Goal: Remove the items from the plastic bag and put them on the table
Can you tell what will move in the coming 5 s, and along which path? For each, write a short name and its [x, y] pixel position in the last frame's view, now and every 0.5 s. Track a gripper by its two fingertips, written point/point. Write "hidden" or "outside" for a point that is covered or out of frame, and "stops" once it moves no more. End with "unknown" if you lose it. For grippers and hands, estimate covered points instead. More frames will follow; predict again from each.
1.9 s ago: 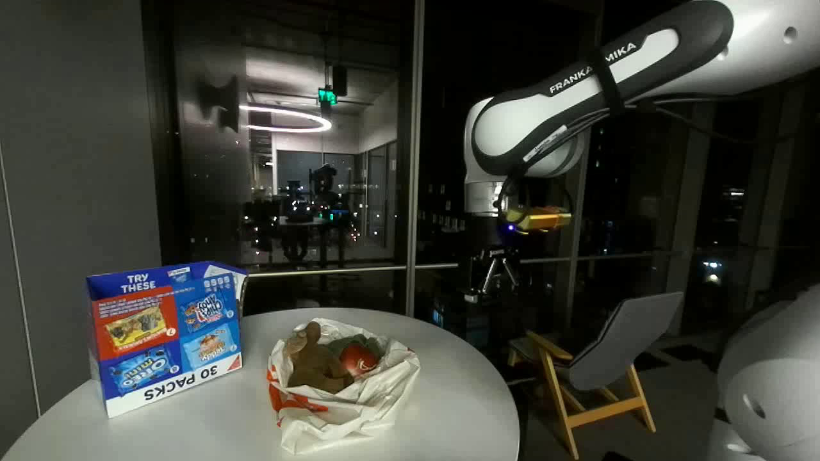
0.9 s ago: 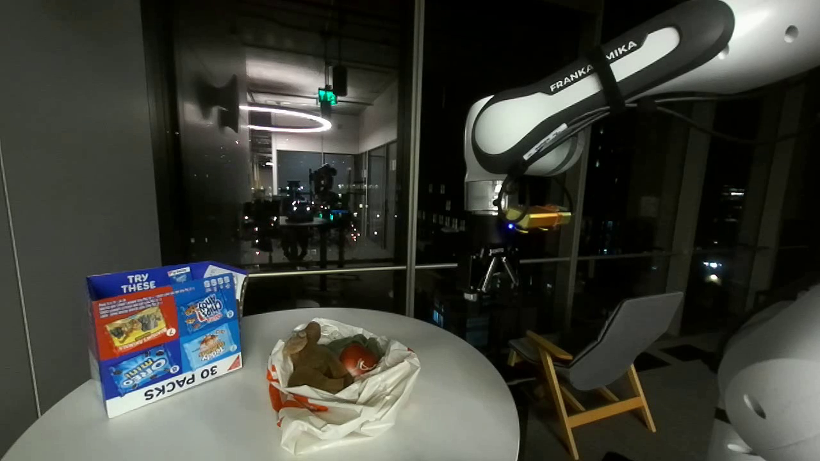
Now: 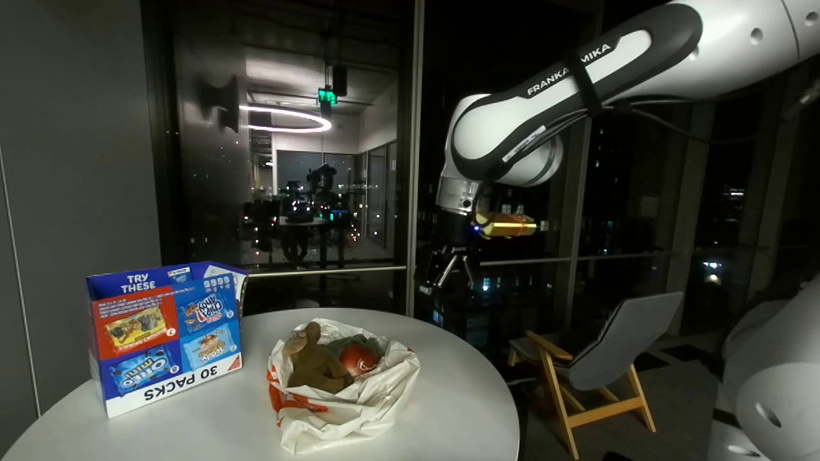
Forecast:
brown plush moose: [316, 361] [316, 361] [316, 361] [316, 361] [317, 361] [321, 360] [325, 359] [333, 343] [315, 299] [269, 309] [232, 382]
gripper: [458, 298]/[428, 306] [389, 307]/[360, 319] [339, 325]/[310, 341] [334, 333]/[309, 354] [330, 335]/[306, 355] [332, 342]/[313, 359] [332, 343]/[325, 348] [336, 336]/[334, 337] [322, 277]/[320, 277] [278, 265]/[276, 265] [241, 372]/[240, 373]

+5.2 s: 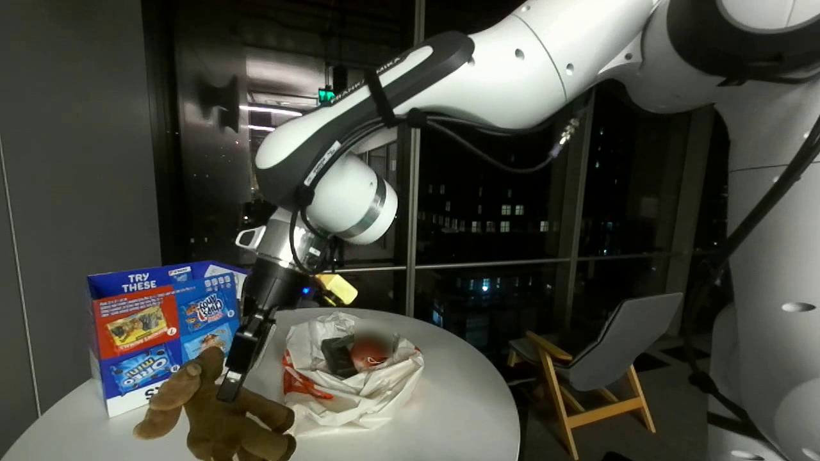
brown plush moose: [220, 415] [198, 429] [177, 444] [156, 457] stops
gripper: [229, 398]/[228, 400] [232, 412]/[226, 424] [232, 406]/[224, 423] [258, 289]/[238, 307] [328, 271]/[306, 285] [367, 283]/[341, 298] [356, 306]/[327, 323] [372, 320]/[343, 337] [381, 325]/[352, 341] [381, 330]/[351, 345] [384, 342]/[355, 358]

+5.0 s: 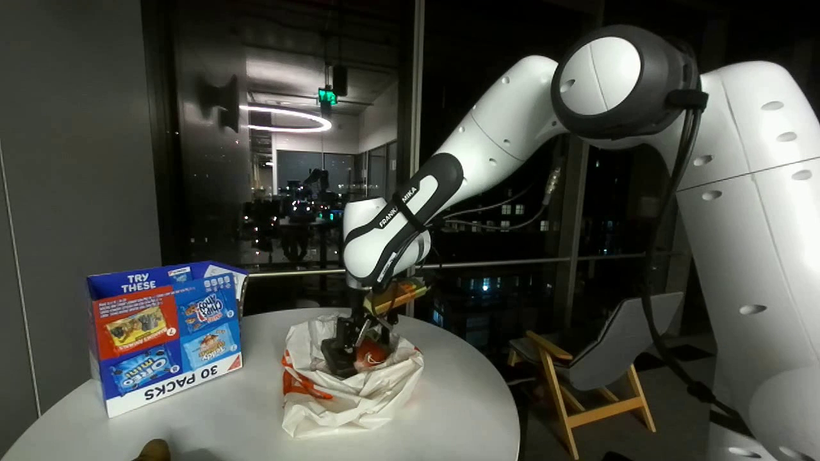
red plush radish with green leaves: [366, 352] [362, 353] [358, 346] [335, 320] [280, 351] [226, 407] [222, 435] [228, 445] stops
gripper: [384, 342]/[355, 358] [374, 354]/[358, 363] [369, 354]/[363, 357] [346, 313]/[342, 315] [284, 343]/[281, 345] [243, 418]/[240, 423] [244, 425]/[239, 438] [247, 421]/[240, 442] [259, 352]/[243, 378] [301, 302]/[278, 322] [345, 302]/[317, 320]

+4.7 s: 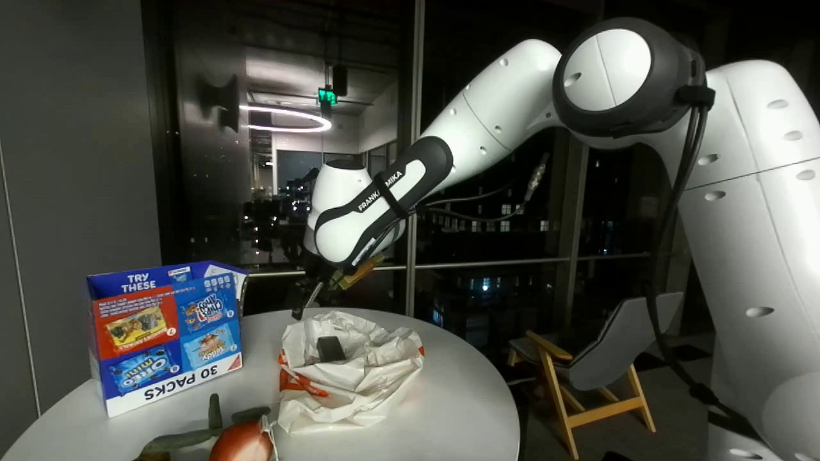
black whiteboard eraser: [331, 352] [331, 352] [331, 352] [331, 352] [330, 352] [329, 352] [329, 348] [330, 330] [325, 312] [304, 339] [323, 381]
gripper: [323, 298]/[298, 317] [356, 312]/[325, 330] [356, 316]/[323, 333] [355, 328]/[321, 340] [347, 337]/[315, 349] [343, 343]/[313, 354] [338, 342]/[318, 349] [337, 321]/[317, 327] [329, 295]/[310, 302] [295, 327]/[278, 336] [302, 379]/[294, 391]

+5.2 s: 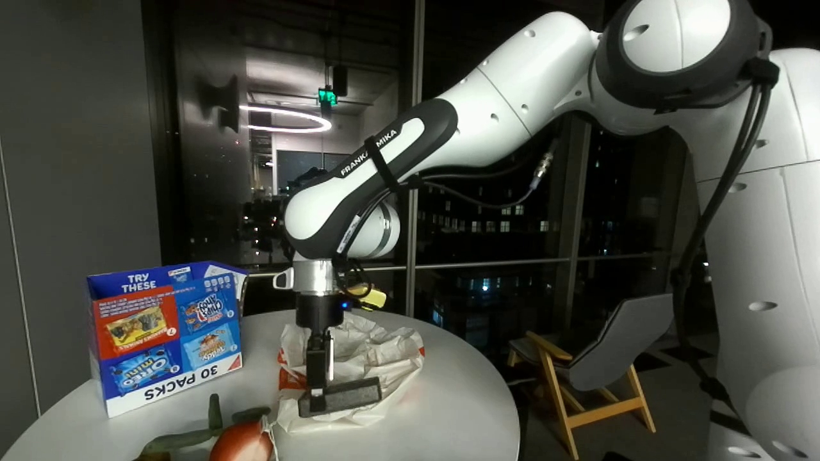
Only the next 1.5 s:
black whiteboard eraser: [340, 397] [352, 432] [348, 458] [361, 458]
gripper: [321, 395]/[319, 408] [324, 434]/[332, 450] [309, 440]/outside [314, 388]/[318, 421]

